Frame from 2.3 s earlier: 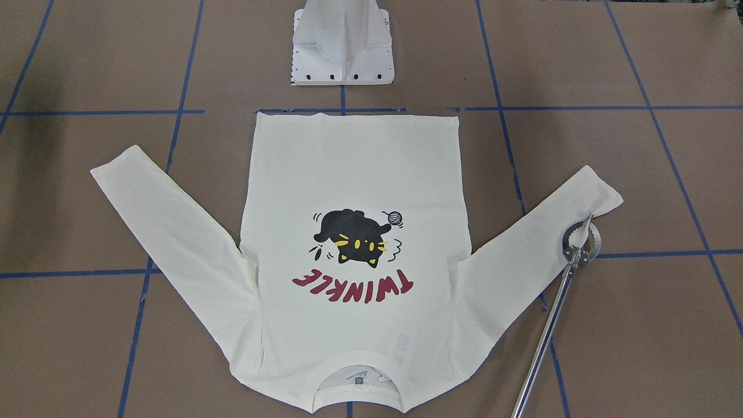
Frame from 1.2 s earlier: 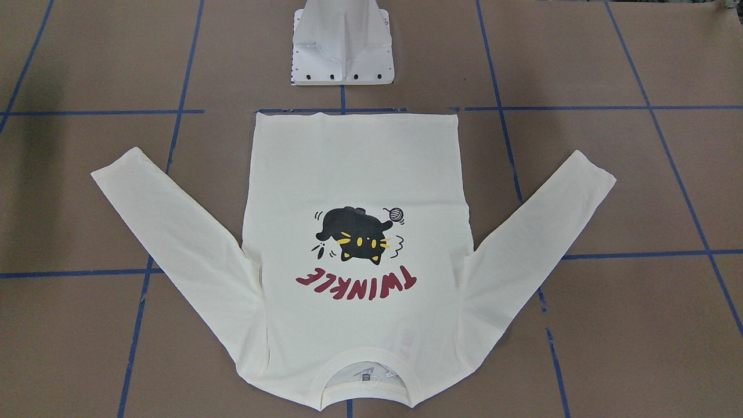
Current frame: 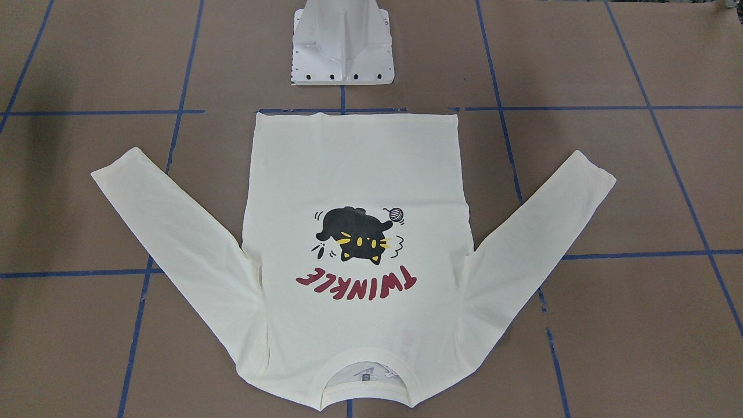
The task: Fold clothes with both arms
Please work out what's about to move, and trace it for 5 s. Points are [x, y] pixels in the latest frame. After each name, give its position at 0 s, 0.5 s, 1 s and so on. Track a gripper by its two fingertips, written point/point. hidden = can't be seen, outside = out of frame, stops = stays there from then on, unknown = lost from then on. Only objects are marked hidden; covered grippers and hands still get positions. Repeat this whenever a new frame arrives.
white long-sleeve shirt: [356, 257] [356, 257] [356, 257] [356, 257] [356, 257] [357, 257] [360, 257] [368, 259] [372, 258] [376, 258] [380, 258]
robot's left gripper: outside outside outside outside outside outside outside outside outside outside/[702, 137] [693, 170]/[657, 167]
robot's right gripper: outside [72, 170]/[32, 175] [108, 165]/[75, 168] [108, 171]/[80, 172] [113, 178]/[94, 179] [106, 175]/[105, 175] [147, 175]/[146, 175] [307, 196]/[307, 196] [451, 204]/[450, 204] [487, 208]/[460, 210] [410, 224]/[368, 222]

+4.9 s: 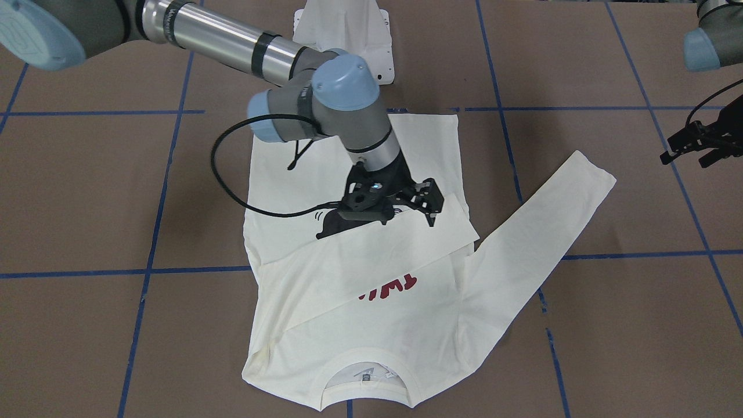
white long-sleeve shirt: [380, 258] [380, 258] [380, 258] [380, 258] [378, 258] [376, 259] [373, 260] [366, 261] stops
robot's left gripper: [698, 166]/[662, 162] [655, 179]/[622, 180] [632, 180]/[600, 184] [623, 182]/[601, 185] [612, 182]/[600, 183] [575, 175]/[572, 175] [496, 186]/[495, 186] [355, 225]/[354, 225] [266, 225]/[260, 226] [301, 223]/[266, 231] [396, 202]/[362, 207]
robot's right gripper: [429, 223]/[386, 222] [303, 215]/[264, 213] [256, 213]/[218, 212] [254, 215]/[217, 214] [254, 215]/[217, 213] [243, 207]/[206, 205] [188, 197]/[151, 197] [136, 190]/[100, 192] [123, 183]/[87, 186] [167, 169]/[131, 173] [267, 132]/[234, 133]

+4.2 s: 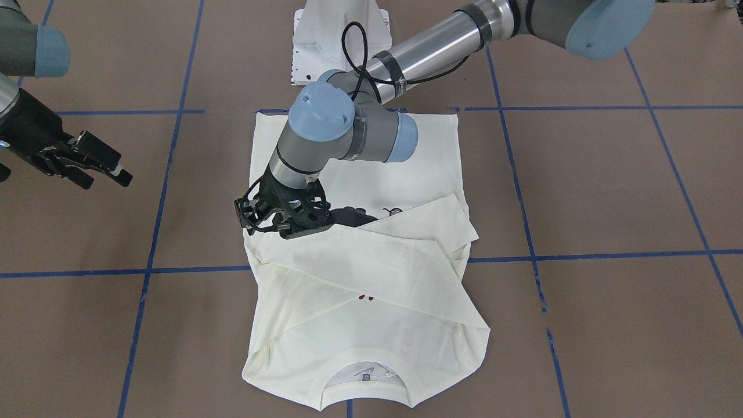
white long-sleeve shirt: [361, 261] [361, 261] [361, 261] [361, 261] [361, 261] [361, 261] [361, 261] [361, 261] [361, 261] [360, 258] [355, 244]
robot's left gripper: [270, 228]/[254, 231] [355, 210]/[319, 217] [413, 200]/[379, 204] [418, 204]/[383, 209] [415, 202]/[381, 207] [417, 159]/[388, 161] [448, 118]/[427, 121] [460, 113]/[440, 118] [457, 115]/[442, 119] [447, 116]/[446, 116] [444, 109]/[444, 109]
robot's right gripper: [131, 182]/[95, 185] [223, 152]/[188, 154] [280, 118]/[248, 116] [272, 118]/[253, 114] [269, 120]/[252, 117] [261, 118]/[261, 118] [263, 115]/[263, 114] stops

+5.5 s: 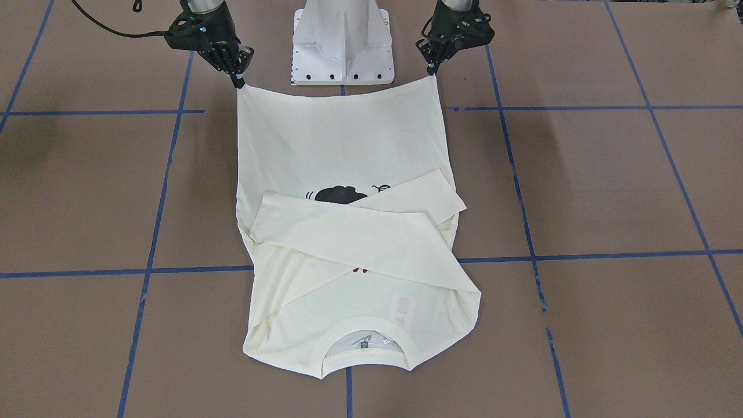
white long-sleeve shirt: [351, 231] [354, 245] [357, 260] [359, 272] stops
robot's left gripper: [430, 75]/[430, 75] [426, 102]/[426, 102] [457, 193]/[457, 194] [479, 275]/[479, 276] [490, 297]/[489, 298] [514, 284]/[486, 291] [515, 261]/[486, 266] stops
robot's right gripper: [241, 88]/[241, 88] [240, 112]/[239, 112] [233, 217]/[232, 217] [229, 292]/[228, 292] [238, 315]/[236, 314] [256, 287]/[230, 279] [254, 223]/[226, 211] [258, 217]/[232, 204] [242, 205]/[238, 203] [232, 138]/[232, 138] [244, 181]/[239, 178]

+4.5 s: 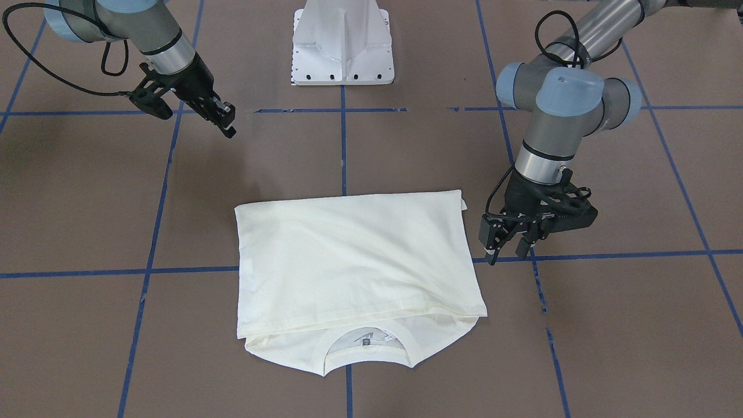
white long-sleeve shirt: [359, 278] [359, 278] [359, 278] [359, 278] [354, 271] [324, 230] [294, 190] [286, 178] [286, 178] [292, 183] [317, 207]
robot's left gripper: [518, 258]/[490, 263] [519, 258]/[490, 264] [518, 258]/[490, 265] [517, 258]/[490, 264] [517, 258]/[490, 264] [500, 247]/[473, 253] [435, 190]/[410, 194] [409, 156]/[389, 162] [408, 161]/[391, 168] [404, 168]/[401, 169] [432, 202]/[431, 202]
robot's right gripper: [232, 137]/[232, 137] [246, 183]/[240, 180] [255, 213]/[235, 199] [252, 217]/[235, 205] [244, 204]/[243, 203] [237, 99]/[236, 99] [243, 66]/[232, 63] [237, 85]/[209, 77] [233, 92]/[205, 83] [232, 96]/[204, 87] [239, 96]/[211, 88]

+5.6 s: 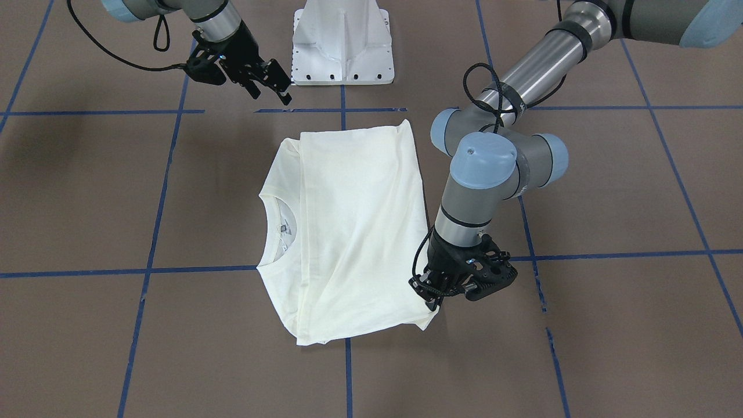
robot's left gripper: [433, 306]/[431, 307] [444, 266]/[420, 273] [452, 247]/[429, 253] [454, 247]/[430, 253] [454, 246]/[430, 253] [455, 246]/[431, 253] [455, 243]/[430, 250] [428, 201]/[407, 207] [418, 148]/[401, 155] [418, 134]/[402, 143] [415, 136]/[407, 140]
robot's right gripper: [288, 104]/[260, 98] [309, 129]/[280, 122] [314, 147]/[287, 139] [314, 147]/[288, 139] [312, 147]/[288, 140] [304, 146]/[299, 144] [306, 142]/[306, 142] [304, 139]/[304, 139] stops

